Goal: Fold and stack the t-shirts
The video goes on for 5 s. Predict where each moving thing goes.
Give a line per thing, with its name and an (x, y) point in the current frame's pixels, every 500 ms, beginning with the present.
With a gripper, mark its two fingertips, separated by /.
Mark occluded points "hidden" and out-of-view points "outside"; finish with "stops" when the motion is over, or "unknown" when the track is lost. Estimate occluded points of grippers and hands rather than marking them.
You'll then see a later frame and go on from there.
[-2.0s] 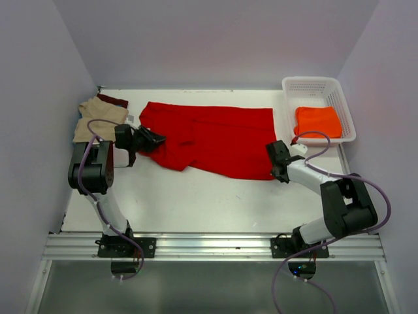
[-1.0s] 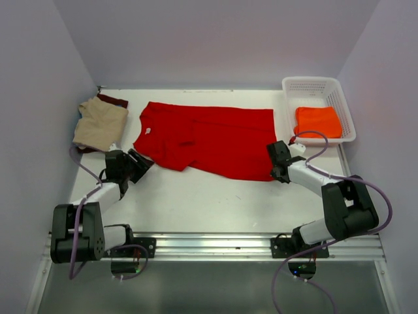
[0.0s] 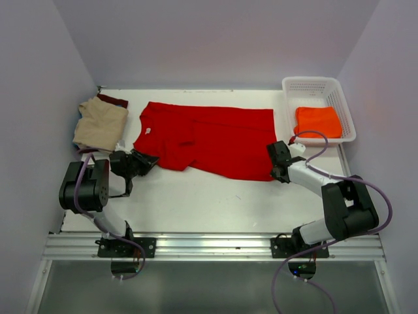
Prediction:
robot's left gripper: (157, 159)/(158, 157) (155, 153)/(155, 153) (150, 150)/(150, 150) (143, 164)/(143, 164) (142, 156)/(142, 156) (142, 124)/(142, 124) (149, 116)/(149, 116) (149, 114)/(149, 114) (140, 108)/(153, 98) (164, 132)/(164, 132) (166, 138)/(166, 138)
robot's right gripper: (280, 176)/(280, 176) (280, 176)/(280, 176) (281, 175)/(281, 175) (285, 171)/(285, 171) (280, 160)/(280, 160) (280, 145)/(280, 145) (279, 139)/(279, 139) (277, 136)/(278, 136) (269, 118)/(288, 127) (269, 134)/(269, 134) (260, 145)/(260, 145)

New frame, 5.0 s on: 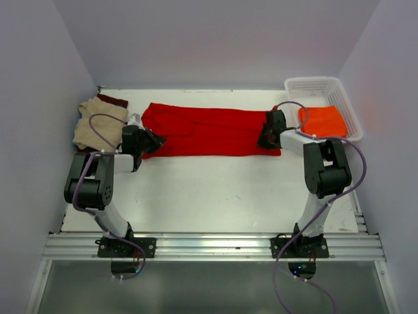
red t-shirt: (210, 132) (211, 141) (214, 145) (214, 146) (213, 147) (210, 152) (204, 162) (203, 169) stops
robot's left gripper: (165, 140)/(165, 140) (163, 142)/(163, 142) (166, 136)/(166, 136) (166, 137)/(166, 137) (166, 137)/(166, 137) (167, 134)/(167, 134) (172, 125)/(172, 125) (177, 118)/(177, 118) (174, 101)/(178, 96) (186, 118)/(192, 114) (181, 123)/(187, 120)
robot's right gripper: (259, 146)/(259, 146) (252, 176)/(252, 176) (251, 197)/(251, 197) (259, 173)/(259, 173) (266, 184)/(266, 184) (248, 196)/(248, 196) (207, 233)/(207, 233) (198, 235)/(202, 233) (202, 177)/(218, 170) (239, 164)/(260, 160) (243, 164)/(265, 161)

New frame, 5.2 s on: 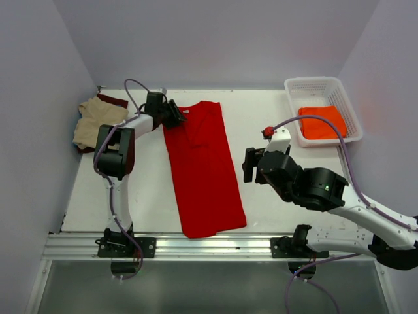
robot's left gripper: (180, 123)/(186, 120) (187, 121)/(188, 120) (192, 120)/(192, 120) (178, 126)/(181, 124) (180, 128)/(183, 126) (186, 125)/(188, 123) (192, 122)/(192, 122) (208, 125)/(208, 125) (209, 138)/(209, 138) (213, 141)/(218, 142) (178, 163)/(190, 163)
robot's right gripper: (244, 164)/(265, 160) (253, 164)/(256, 163) (254, 165)/(256, 165) (252, 166)/(260, 164) (252, 166)/(260, 164) (253, 165)/(259, 164) (255, 165)/(259, 164) (254, 165)/(260, 164) (253, 165)/(261, 164) (250, 165)/(263, 163) (242, 186)/(259, 183)

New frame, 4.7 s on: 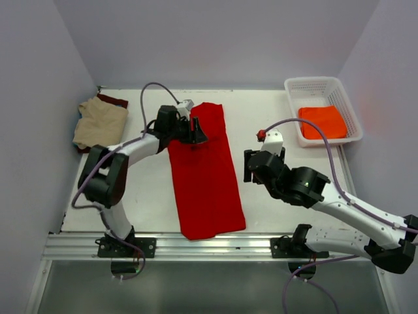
red t-shirt: (202, 170) (202, 170) (202, 170) (202, 170) (202, 170) (202, 170) (202, 171) (201, 165) (199, 157) (199, 151) (198, 146)
robot's left gripper: (199, 138)/(207, 139) (173, 201)/(185, 201) (175, 221)/(187, 219) (185, 232)/(198, 230) (180, 232)/(190, 230) (186, 232)/(188, 231) (183, 231)/(183, 231) (190, 211)/(190, 211) (180, 199)/(180, 199) (176, 178)/(176, 178) (176, 169)/(176, 169)
robot's right gripper: (247, 166)/(266, 164) (236, 203)/(251, 201) (232, 209)/(244, 208) (237, 217)/(245, 217) (237, 218)/(239, 219) (239, 219)/(239, 219) (239, 219)/(239, 219) (232, 209)/(232, 209) (229, 190)/(229, 190) (229, 170)/(229, 170) (225, 158)/(225, 158)

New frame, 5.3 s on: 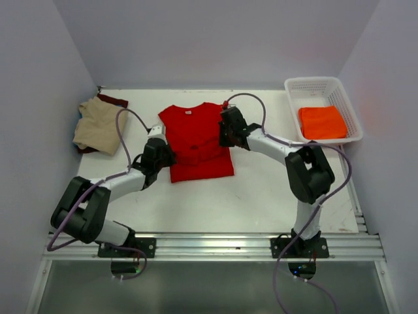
robot's left gripper: (174, 153)/(174, 153) (145, 117)/(164, 110) (171, 145)/(181, 143) (188, 159)/(193, 158) (202, 162)/(205, 161) (205, 151)/(205, 151) (203, 159)/(203, 159) (204, 148)/(204, 148) (194, 116)/(194, 116) (183, 129)/(188, 128) (170, 175)/(185, 174)
robot's right gripper: (221, 142)/(221, 142) (222, 121)/(242, 123) (219, 142)/(219, 142) (205, 169)/(205, 169) (204, 169)/(204, 169) (204, 169)/(204, 169) (203, 169)/(203, 169) (204, 167)/(204, 167) (205, 169)/(205, 169) (206, 170)/(206, 170) (208, 157)/(222, 157)

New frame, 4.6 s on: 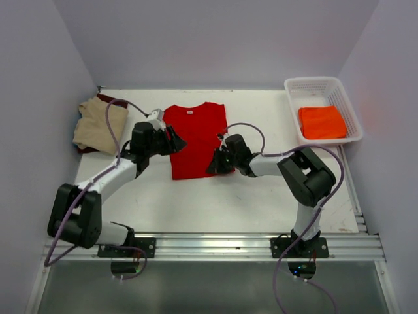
red t-shirt: (199, 141) (199, 140) (199, 140) (199, 140) (199, 140) (199, 140) (199, 140) (199, 140) (200, 145) (198, 162) (201, 168)
robot's left gripper: (177, 144)/(186, 143) (168, 184)/(183, 183) (173, 182)/(186, 180) (177, 177)/(186, 175) (178, 177)/(186, 175) (179, 178)/(186, 176) (181, 178)/(187, 176) (180, 176)/(187, 174) (182, 180)/(182, 180) (178, 198)/(178, 198) (173, 191)/(173, 191)
robot's right gripper: (206, 171)/(207, 171) (216, 154)/(231, 154) (234, 170)/(247, 170) (231, 165)/(241, 167) (229, 165)/(237, 168) (232, 168)/(234, 169) (231, 167)/(231, 167) (233, 168)/(233, 168) (235, 172)/(235, 172) (227, 193)/(227, 193) (232, 192)/(232, 192)

